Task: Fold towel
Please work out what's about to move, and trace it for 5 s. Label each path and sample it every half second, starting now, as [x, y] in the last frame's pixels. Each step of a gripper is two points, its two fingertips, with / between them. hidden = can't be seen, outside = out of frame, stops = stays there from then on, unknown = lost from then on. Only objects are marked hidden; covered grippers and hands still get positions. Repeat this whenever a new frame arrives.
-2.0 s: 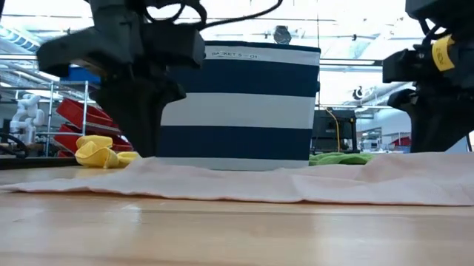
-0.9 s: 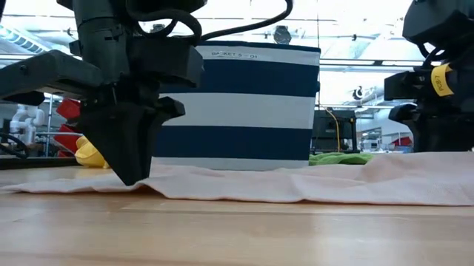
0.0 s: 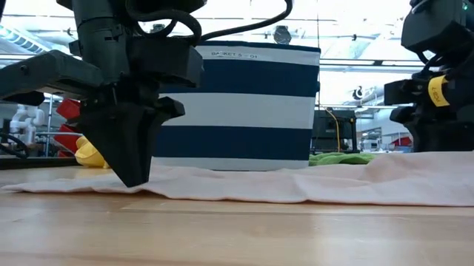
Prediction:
robot's left gripper: [140, 182]/[132, 184] [140, 183]/[133, 184] [141, 183]/[133, 184] [142, 182]/[134, 184] [143, 182]/[135, 184] [144, 182]/[137, 184] [144, 182]/[137, 184] [144, 182]/[137, 184] [144, 182]/[137, 184] [144, 182]/[137, 184] [148, 177]/[140, 179]
robot's right gripper: [427, 180]/[419, 177] [437, 186]/[430, 184] [428, 175]/[428, 175] [365, 140]/[365, 140] [358, 170]/[356, 169] [379, 147]/[371, 144] [430, 107]/[407, 114] outside outside outside outside

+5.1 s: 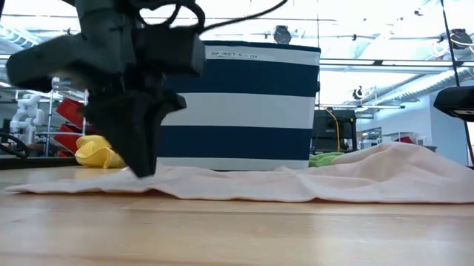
pale pink towel: [287, 179] [287, 179] [287, 179] [288, 179] [295, 177] [290, 55] [288, 45] [295, 72] [291, 98] [286, 174] [285, 189]
robot's left gripper: [150, 167]/[143, 167] [110, 136]/[78, 133] [71, 153]/[23, 155] [66, 184]/[37, 189] [86, 163]/[86, 163] outside outside outside [149, 21]/[149, 21] [83, 132]/[62, 128] [105, 154]/[73, 150]

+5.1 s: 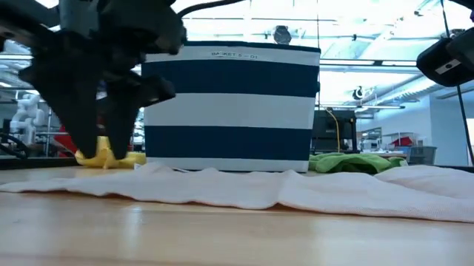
pale pink towel: [285, 189] [285, 189] [285, 189] [285, 189] [285, 189] [284, 185] [276, 183] [267, 187] stops
robot's left gripper: [123, 150]/[94, 147] [212, 110]/[194, 106] [254, 135]/[242, 136] [263, 163]/[253, 166] [263, 187]/[253, 194] stops
robot's right gripper: outside outside outside outside outside outside [348, 86]/[348, 86] [343, 142]/[315, 134] [448, 138]/[405, 132] outside/[444, 185] [459, 193]/[457, 193]

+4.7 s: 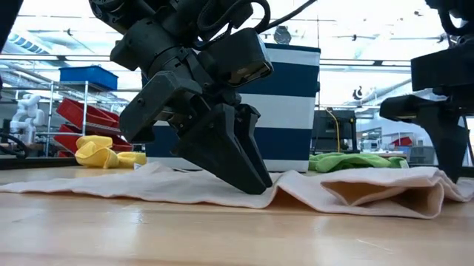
pale pink towel: [267, 188] [264, 188] [263, 181] [261, 179] [257, 184] [256, 185] [256, 185] [254, 185] stops
robot's right gripper: outside/[452, 192] [437, 172]/[436, 172] [360, 110]/[360, 110] [325, 134]/[318, 132] [344, 143]/[331, 135] [390, 138]/[364, 138] [385, 133]/[347, 131] [393, 210]/[356, 193] [386, 203]/[365, 193] [415, 207]/[378, 194] [397, 182]/[368, 172]

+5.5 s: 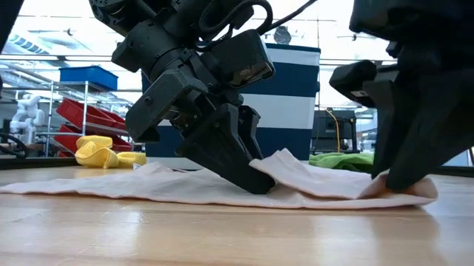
pale pink towel: [253, 184] [257, 185] [261, 186] [264, 188] [264, 188] [264, 188] [265, 187] [265, 187] [266, 184] [268, 182] [269, 186]
robot's right gripper: [386, 184]/[377, 181] [410, 199]/[409, 198] [451, 197]/[446, 196] [449, 189]/[424, 179] [426, 183]/[398, 170] [437, 190]/[406, 177] [411, 201]/[406, 198] [426, 203]/[426, 203] [446, 197]/[446, 197] [463, 185]/[463, 185] outside/[470, 187]

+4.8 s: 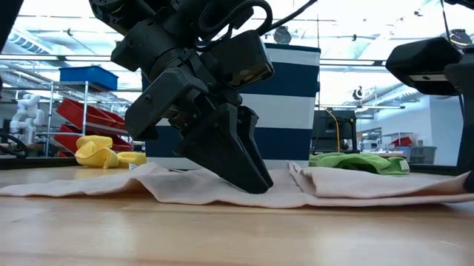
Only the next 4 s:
pale pink towel: [269, 185] [270, 188] [270, 188] [270, 188] [270, 188] [274, 191] [288, 199] stops
robot's left gripper: [265, 188]/[256, 194] [265, 188]/[256, 194] [266, 179]/[257, 184] [276, 148]/[268, 148] [287, 133]/[283, 127] [236, 169]/[236, 176] [243, 168]/[242, 175] [247, 148]/[248, 152] [221, 172]/[215, 175]
robot's right gripper: [469, 185]/[465, 184] outside outside/[471, 166] [472, 123]/[431, 115] [401, 117]/[375, 107] [387, 178]/[364, 165] [468, 181]/[411, 178] [424, 167]/[393, 159] [421, 192]/[392, 182]

